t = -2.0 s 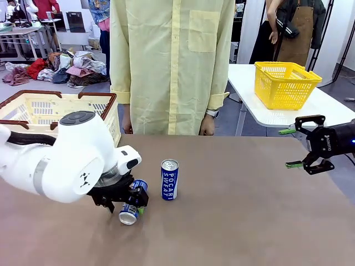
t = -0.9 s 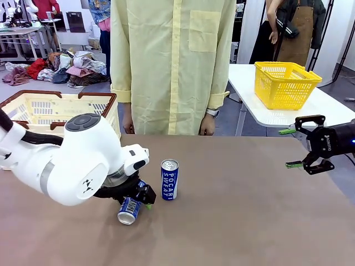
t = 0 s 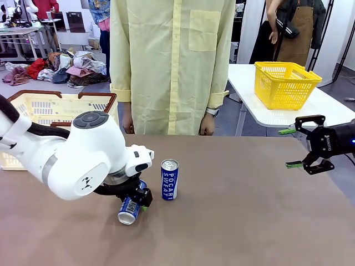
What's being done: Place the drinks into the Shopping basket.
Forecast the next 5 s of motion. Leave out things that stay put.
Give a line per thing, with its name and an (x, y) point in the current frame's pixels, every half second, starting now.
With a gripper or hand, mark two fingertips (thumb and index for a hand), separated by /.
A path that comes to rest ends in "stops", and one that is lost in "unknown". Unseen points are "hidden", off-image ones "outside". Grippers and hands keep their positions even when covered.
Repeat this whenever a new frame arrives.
blue Pocari Sweat can: (132, 202) (133, 201) (129, 190) (82, 167) (70, 140) (66, 112) (55, 94) (42, 93) (41, 96) (46, 107) (48, 117)
robot's left gripper: (145, 208)/(126, 201) (141, 207)/(127, 201) (137, 195)/(123, 190) (94, 174)/(77, 168) (95, 179)/(78, 173) (83, 130)/(66, 127) (69, 95)/(53, 92) (45, 95)/(29, 90) (51, 98)/(35, 93) (56, 112)/(42, 108) (55, 121)/(41, 119)

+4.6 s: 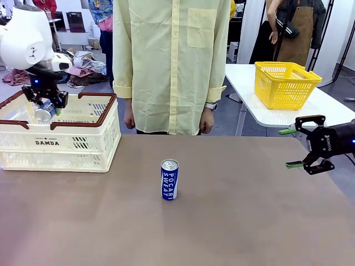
blue Pocari Sweat can: (47, 110) (49, 119) (50, 128) hidden hidden hidden hidden hidden hidden hidden hidden
robot's left gripper: (56, 113)/(41, 110) (55, 124)/(41, 122) (59, 132)/(46, 130) (61, 133)/(46, 131) (64, 130)/(42, 126) (64, 117)/(45, 113) (44, 86)/(26, 98) (2, 93)/outside outside stops

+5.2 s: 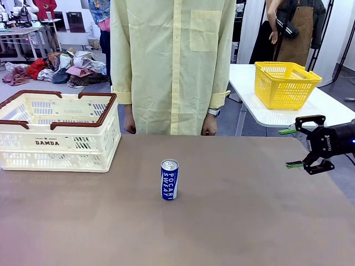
robot's left gripper: outside outside (9, 89)/outside (133, 126)/(99, 140) (189, 178)/(157, 178) (194, 174)/(164, 173) (189, 177)/(159, 176) (190, 167)/(161, 167) (189, 167)/(161, 166) (185, 169)/(157, 169) (183, 178)/(156, 177)

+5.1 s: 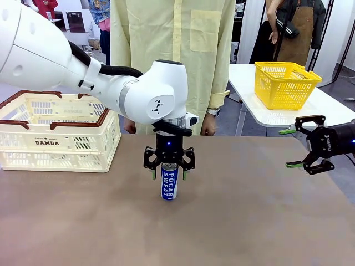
blue Pocari Sweat can: (169, 180) (169, 180) (169, 179) (168, 172) (152, 155) (124, 147) (114, 148) (95, 119) (57, 68) (43, 82) (38, 90)
robot's left gripper: (184, 179)/(156, 177) (180, 180)/(160, 179) (179, 180)/(161, 180) (179, 173)/(161, 173) (168, 151)/(147, 153) (128, 144)/(105, 148) (130, 147)/(107, 151) (108, 121)/(85, 122) (67, 61)/(48, 61) (50, 75)/(32, 75) (47, 88)/(28, 88)

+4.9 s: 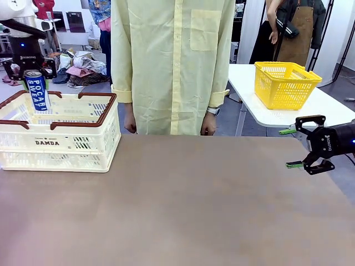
blue Pocari Sweat can: (37, 91) (40, 88) (38, 105) (30, 114) (34, 126) (34, 128) (37, 133) (39, 137) stops
hand on the left: (135, 131)/(133, 132) (135, 130)/(133, 131) (136, 129)/(133, 131) (136, 127)/(133, 128) (136, 124)/(134, 126) (136, 123)/(134, 125) (136, 125)/(133, 126) (135, 127)/(133, 129) stops
hand on the right: (202, 134)/(206, 135) (202, 132)/(206, 134) (202, 132)/(206, 134) (202, 130)/(205, 132) (201, 127)/(205, 129) (201, 127)/(204, 128) (201, 128)/(204, 129) (201, 129)/(204, 131) (201, 131)/(205, 132) stops
robot's left gripper: (46, 89)/(27, 89) (48, 86)/(30, 87) (44, 103)/(28, 102) (32, 111)/(18, 110) (40, 124)/(26, 123) (39, 126)/(26, 126) (42, 126)/(27, 126) (44, 123)/(22, 121) (45, 115)/(23, 115) (20, 54)/(2, 74) outside

